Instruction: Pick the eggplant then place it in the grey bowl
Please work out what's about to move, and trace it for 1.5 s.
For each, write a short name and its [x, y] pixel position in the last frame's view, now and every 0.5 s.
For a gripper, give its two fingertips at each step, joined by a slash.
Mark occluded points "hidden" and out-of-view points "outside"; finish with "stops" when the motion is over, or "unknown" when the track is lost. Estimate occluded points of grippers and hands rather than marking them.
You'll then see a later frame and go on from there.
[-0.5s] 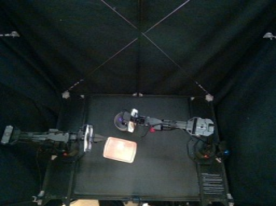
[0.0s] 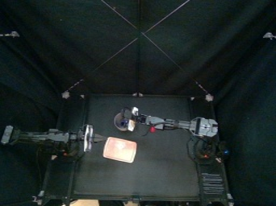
right gripper: [123, 114]/[121, 125] [136, 118]/[137, 129] [156, 136]/[157, 147] [167, 138]/[168, 148]

